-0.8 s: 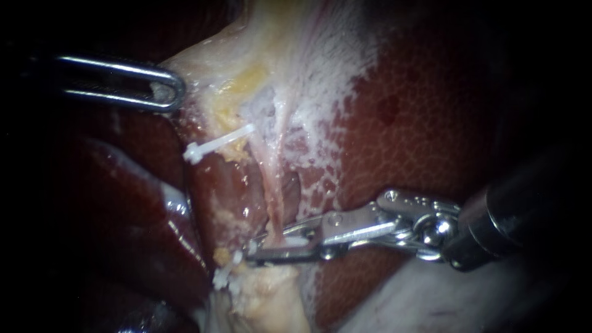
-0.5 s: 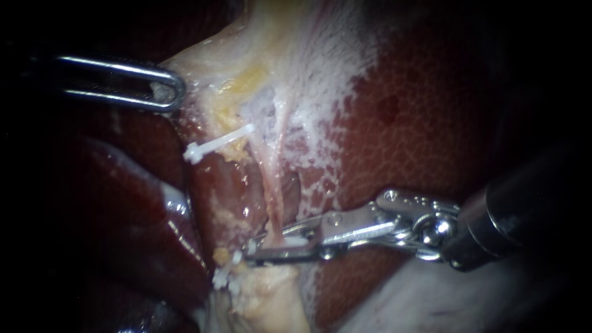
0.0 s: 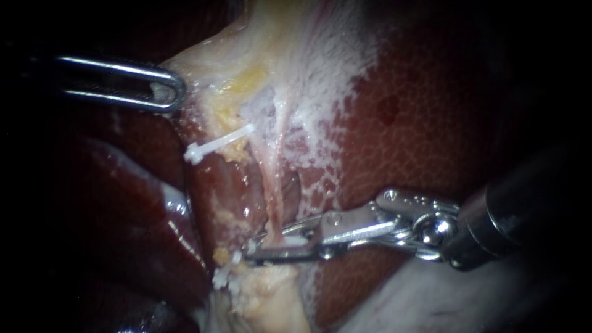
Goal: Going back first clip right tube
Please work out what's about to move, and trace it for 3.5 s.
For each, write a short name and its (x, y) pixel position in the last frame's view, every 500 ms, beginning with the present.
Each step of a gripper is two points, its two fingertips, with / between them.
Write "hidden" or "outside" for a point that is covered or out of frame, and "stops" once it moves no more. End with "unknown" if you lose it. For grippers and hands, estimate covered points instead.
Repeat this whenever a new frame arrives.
white surgical clip: (279, 243) (278, 243) (276, 242) (277, 243) (280, 244) (284, 244) (289, 244) (294, 244)
pale gallbladder: (250, 67) (250, 68) (250, 68) (250, 69) (252, 72) (256, 75) (265, 80) (274, 84)
left gripper: (182, 91)/(179, 96) (182, 92)/(179, 97) (182, 93)/(179, 98) (183, 94)/(180, 99) (186, 98)/(183, 103) (191, 104)/(189, 109) (216, 121)/(213, 127) (240, 139)/(237, 144)
right gripper: (253, 241)/(247, 258) (255, 231)/(251, 268) (255, 221)/(255, 274) (282, 208)/(287, 268) (336, 189)/(346, 254) (365, 166)/(376, 232) (368, 166)/(378, 233) (371, 166)/(381, 234)

